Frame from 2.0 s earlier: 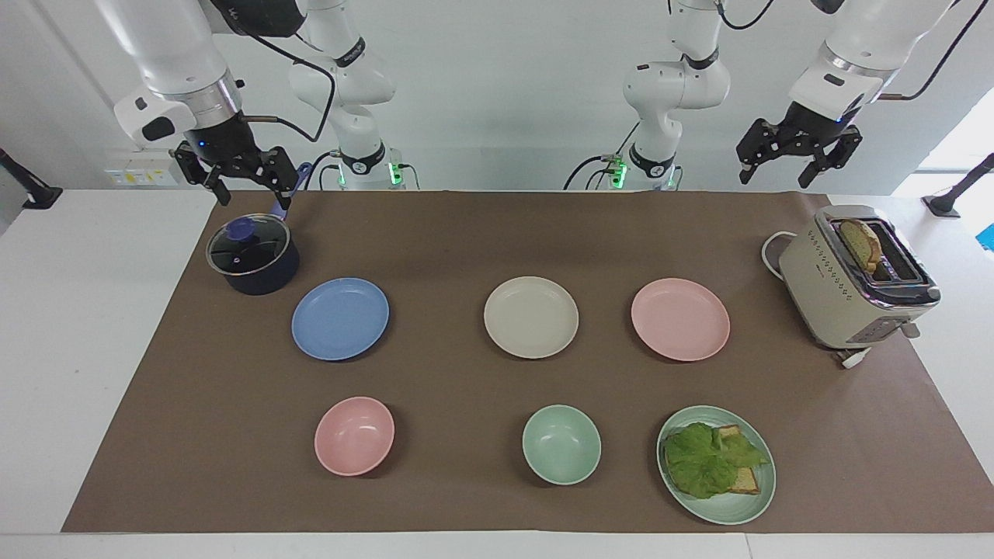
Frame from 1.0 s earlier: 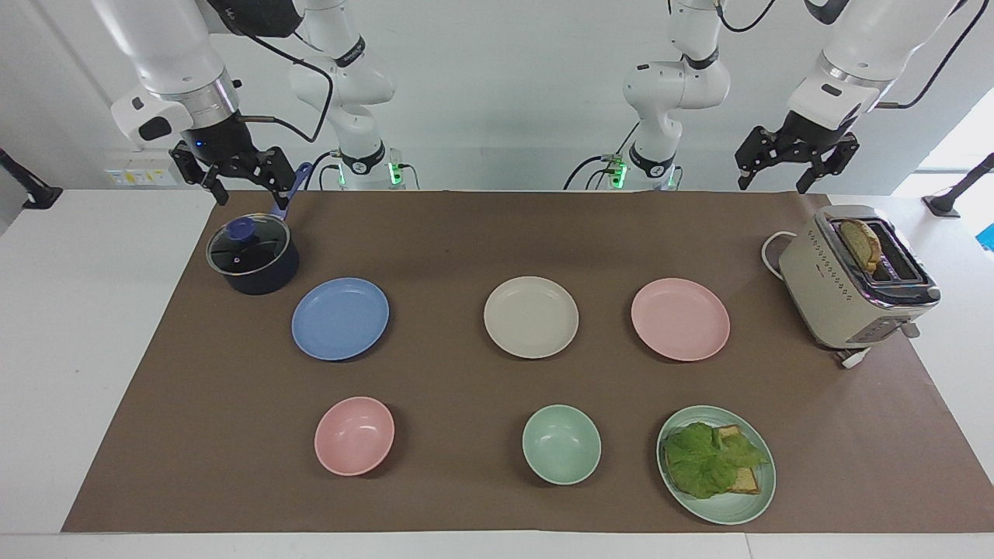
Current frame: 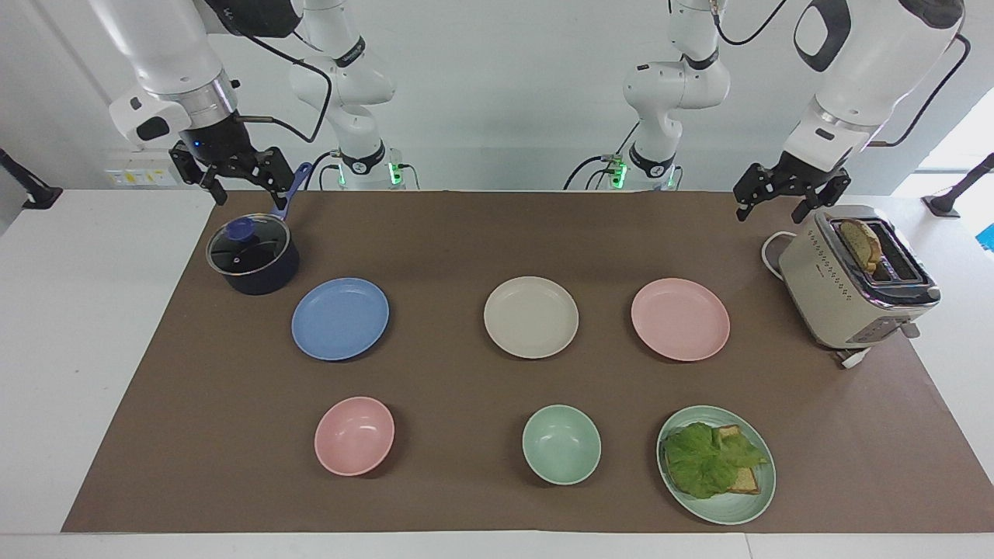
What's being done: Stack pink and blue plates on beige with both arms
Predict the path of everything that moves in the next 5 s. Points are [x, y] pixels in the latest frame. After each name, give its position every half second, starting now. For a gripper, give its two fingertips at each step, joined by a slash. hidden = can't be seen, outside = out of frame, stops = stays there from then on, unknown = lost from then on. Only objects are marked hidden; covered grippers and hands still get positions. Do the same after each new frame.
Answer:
pink plate: [680, 320] [680, 320] [680, 320] [680, 320] [686, 318] [705, 313] [678, 301] [577, 302] [538, 305] stops
robot's left gripper: [745, 217]/[797, 218] [743, 264]/[789, 263] [721, 311]/[763, 309] [710, 328]/[751, 328] [717, 333]/[736, 334] [756, 317]/[758, 317] [741, 295]/[743, 295] [622, 296]/[625, 296] [580, 302]/[582, 303] stops

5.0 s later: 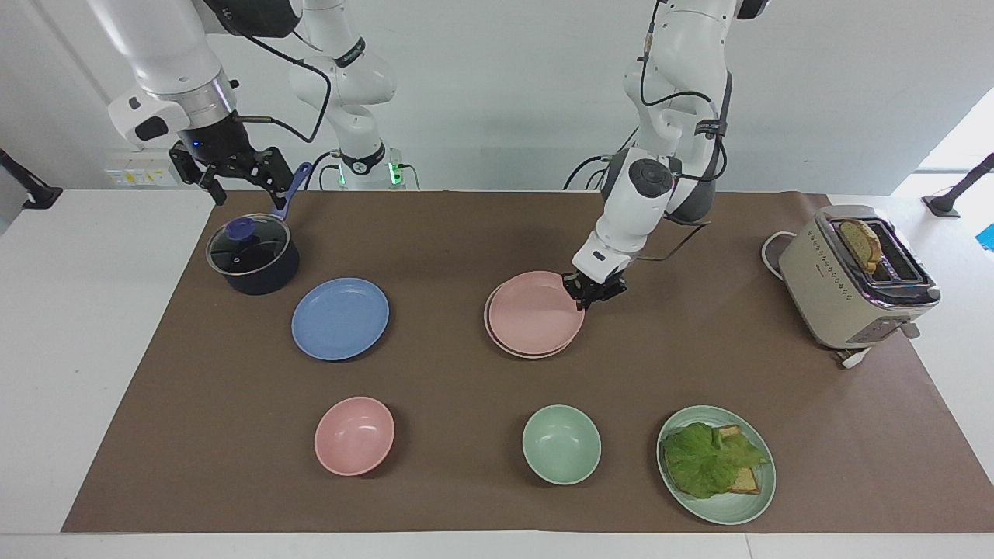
robot's left gripper: [579, 310]/[583, 310] [574, 309]/[610, 310] [674, 283]/[719, 281] [735, 248]/[784, 249] [758, 197]/[812, 198] [762, 185]/[817, 186] [761, 180]/[816, 182] stops
robot's right gripper: [224, 200]/[280, 205] [224, 200]/[280, 205] [224, 200]/[280, 205] [219, 201]/[275, 206] [226, 229]/[281, 234] [245, 283]/[293, 288] [267, 309]/[311, 311] [274, 319]/[316, 320] [284, 322]/[312, 322] [298, 322]/[302, 322] [298, 310]/[300, 310]

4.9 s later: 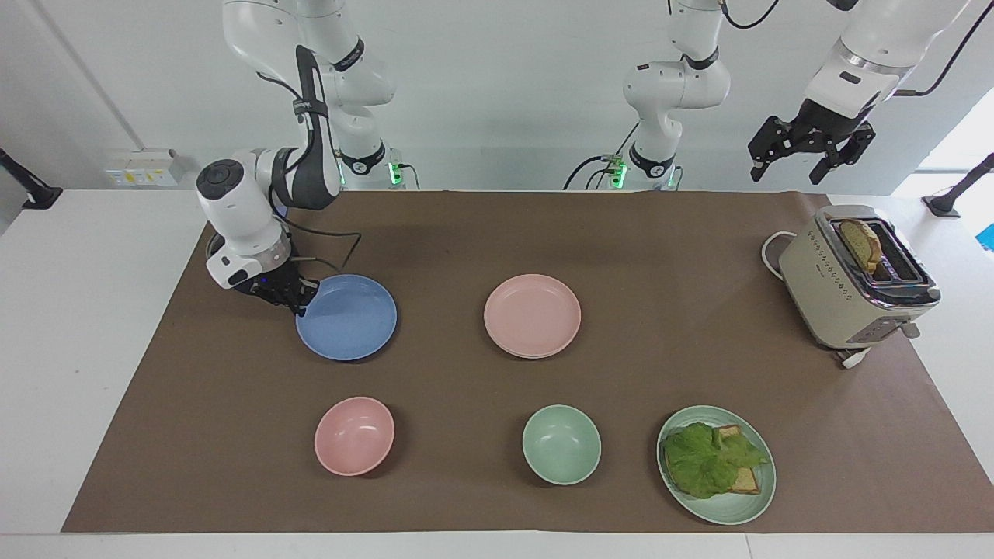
blue plate: [346, 317] [389, 296] [479, 289] [521, 299] [531, 307] stops
robot's right gripper: [298, 313]/[301, 313] [337, 294]/[339, 293] [432, 286]/[435, 286] [476, 299]/[478, 299] [486, 308]/[488, 307] [486, 309]/[488, 309] [479, 310]/[497, 308] [411, 292]/[455, 291] [315, 236]/[361, 241] [252, 186]/[306, 192] [232, 187]/[287, 194]

